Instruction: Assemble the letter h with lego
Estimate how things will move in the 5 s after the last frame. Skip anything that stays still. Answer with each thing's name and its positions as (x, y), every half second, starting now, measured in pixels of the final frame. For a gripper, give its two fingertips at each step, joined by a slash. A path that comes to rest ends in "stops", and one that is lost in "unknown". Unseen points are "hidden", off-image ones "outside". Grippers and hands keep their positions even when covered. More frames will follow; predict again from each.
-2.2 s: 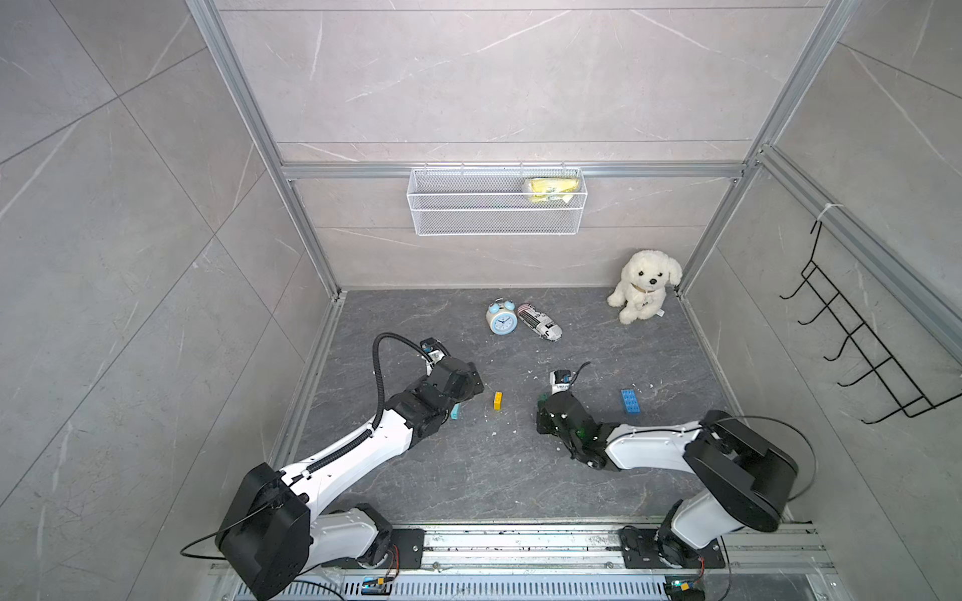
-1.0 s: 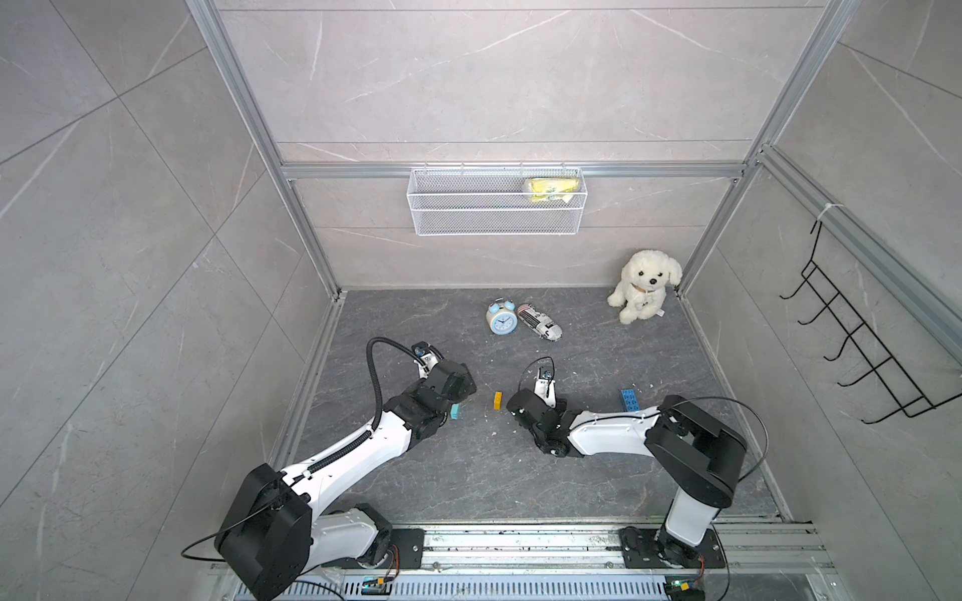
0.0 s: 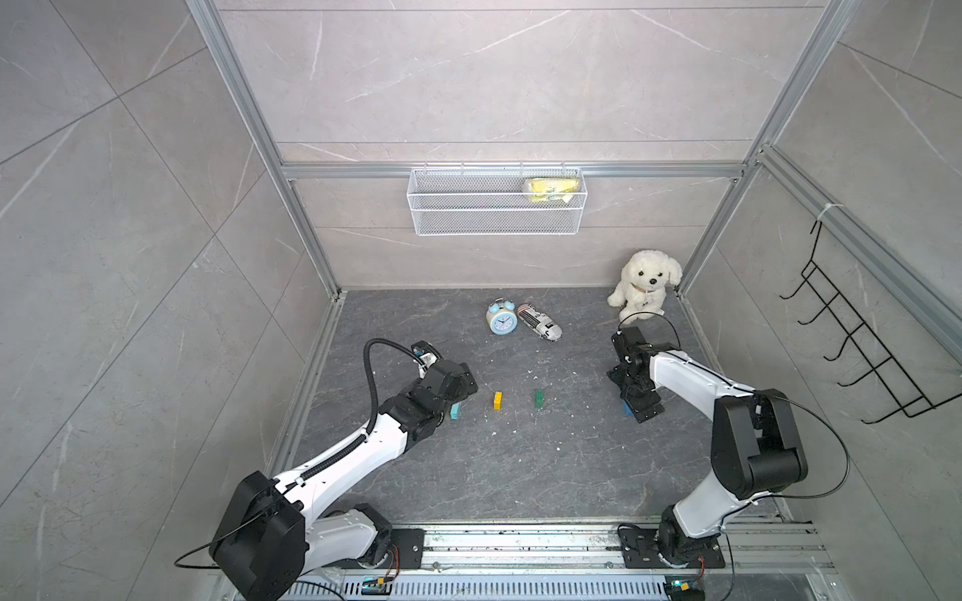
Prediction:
robot's right gripper: (621, 384)/(643, 416) (619, 391)/(637, 422) (623, 393)/(635, 413) (587, 407)/(609, 420) (554, 448)/(580, 451) (527, 445)/(556, 447) (523, 441)/(555, 442) (524, 437)/(554, 440) (524, 437)/(551, 440) (523, 438)/(549, 441) (513, 426)/(539, 428)

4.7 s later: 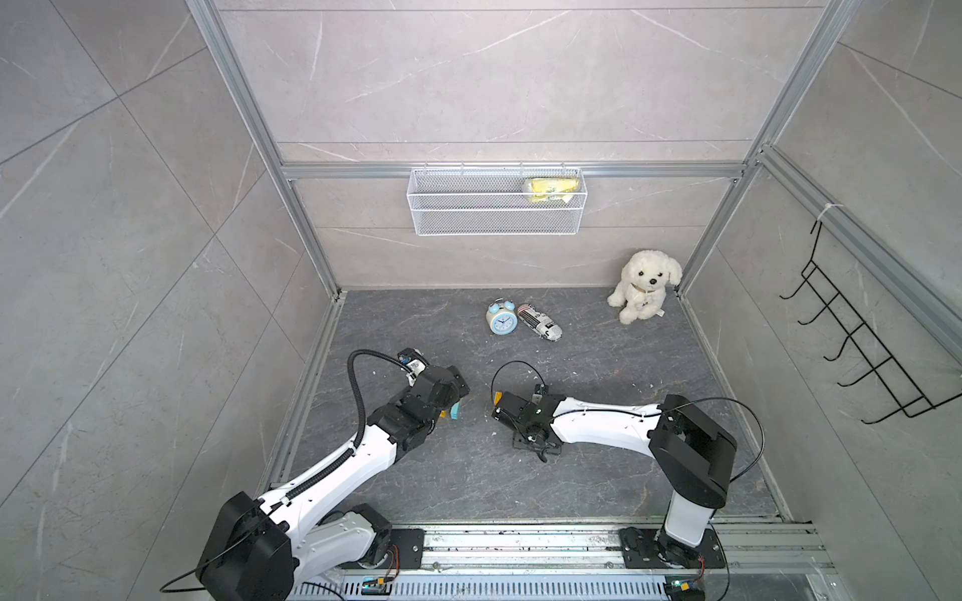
robot's right gripper: (524, 437)/(549, 441) (501, 409)/(527, 412) (492, 396)/(517, 399) (494, 392)/(518, 396) (495, 391)/(519, 395) (496, 392)/(520, 395) (497, 392)/(521, 395) (497, 393)/(520, 396) (495, 391)/(518, 393) stops

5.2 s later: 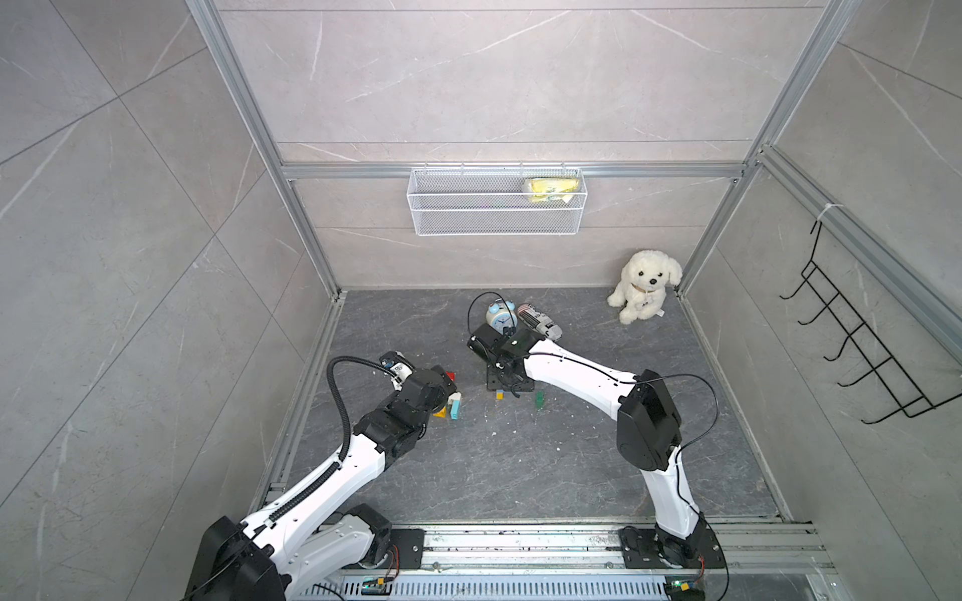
narrow yellow lego brick: (499, 392) (525, 397) stops
robot's left gripper: (409, 392)/(442, 370) (411, 393)/(443, 371) (411, 394)/(444, 372) (411, 394)/(444, 372) (411, 394)/(444, 372) (412, 394)/(444, 372) (412, 394)/(444, 373) (412, 394)/(445, 373) (412, 394)/(444, 373) (413, 395)/(446, 374) (397, 428)/(424, 398)
robot's right gripper: (498, 382)/(522, 381) (524, 386)/(549, 387) (521, 384)/(545, 386) (521, 388)/(545, 389) (520, 388)/(544, 390) (520, 389)/(544, 391) (519, 390)/(543, 391) (518, 390)/(542, 391) (508, 392)/(544, 393) (531, 388)/(566, 385) (525, 406)/(549, 396)

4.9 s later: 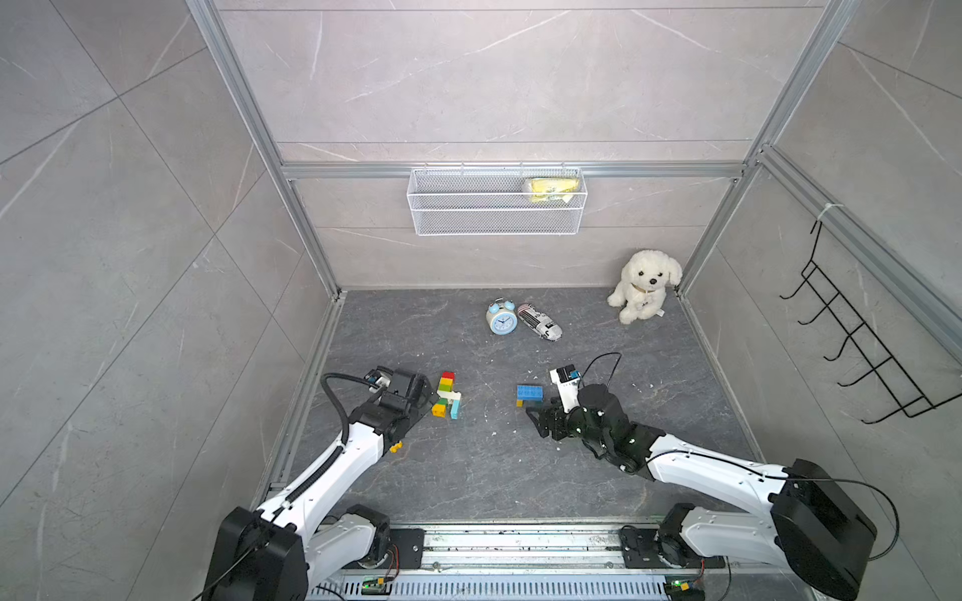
wide yellow-orange lego brick: (394, 445) hidden hidden hidden hidden hidden hidden (525, 457) hidden hidden hidden
robot's left gripper: (399, 420)/(427, 391) (379, 461)/(404, 429) (390, 455)/(404, 438) (401, 450)/(411, 441) (481, 452)/(494, 454) (516, 463)/(526, 472) (514, 445)/(535, 467) (474, 425)/(510, 438) (441, 435)/(473, 421) (440, 450)/(470, 430) (443, 452)/(472, 432)
robot's right gripper: (527, 410)/(551, 400) (528, 403)/(552, 394) (530, 404)/(554, 395) (530, 403)/(555, 394) (535, 398)/(561, 392) (560, 390)/(588, 392) (564, 389)/(592, 393) (537, 428)/(563, 422) (513, 463)/(540, 450) (515, 463)/(538, 454) (515, 462)/(533, 456)

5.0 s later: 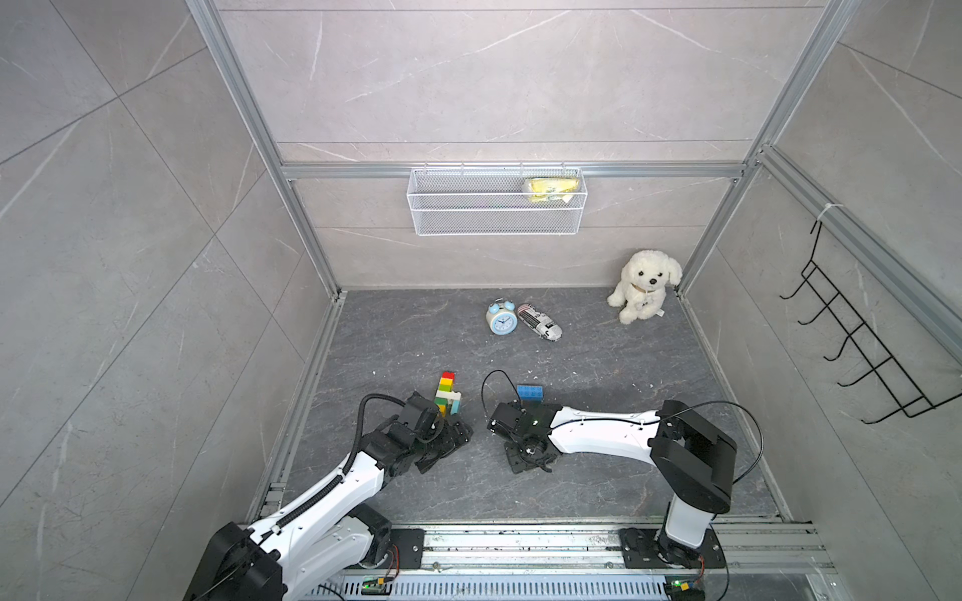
robot's left gripper: (443, 452)/(472, 432) (444, 449)/(474, 434) (448, 458)/(477, 441) (463, 462)/(483, 439) (477, 466)/(497, 444) (471, 459)/(490, 437) (437, 453)/(460, 428) (434, 452)/(456, 427) (452, 447)/(471, 428) (482, 444)/(498, 431) (501, 441)/(509, 435)
robot's right gripper: (515, 462)/(534, 456) (509, 456)/(525, 455) (490, 452)/(516, 452) (511, 440)/(531, 442) (517, 449)/(520, 449) (502, 464)/(506, 464) (496, 457)/(515, 443) (494, 464)/(505, 447) (499, 462)/(507, 451) (503, 446)/(510, 436) (501, 448)/(507, 437)

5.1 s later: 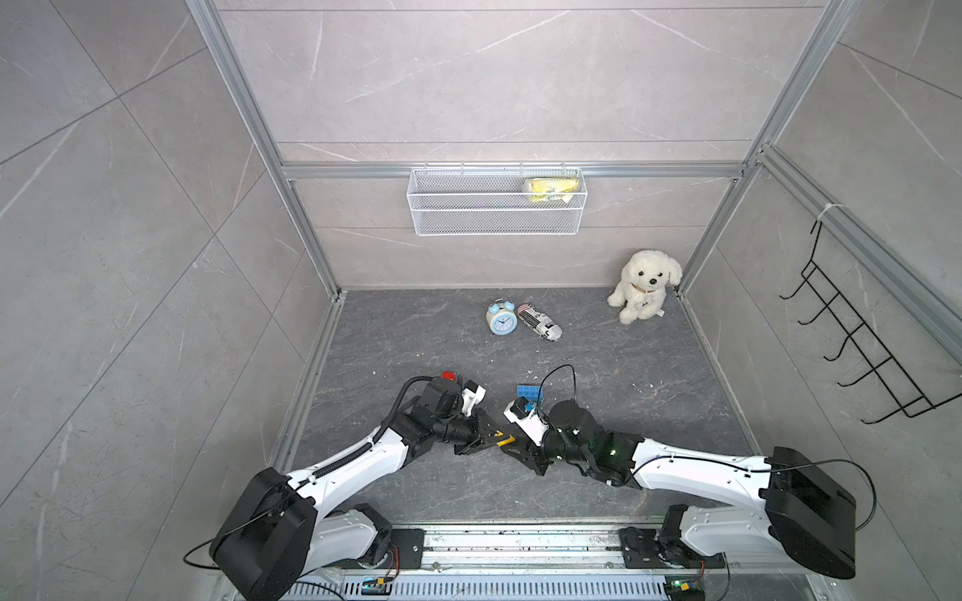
wide yellow-orange lego brick: (505, 439) (507, 410) (517, 398) hidden hidden hidden hidden hidden hidden hidden hidden
robot's left gripper: (505, 440)/(509, 437) (506, 408)/(510, 406) (520, 389)/(526, 388) stops
robot's right gripper: (502, 448)/(508, 437) (524, 418)/(545, 404) (572, 401)/(593, 408) (568, 400)/(589, 408) stops

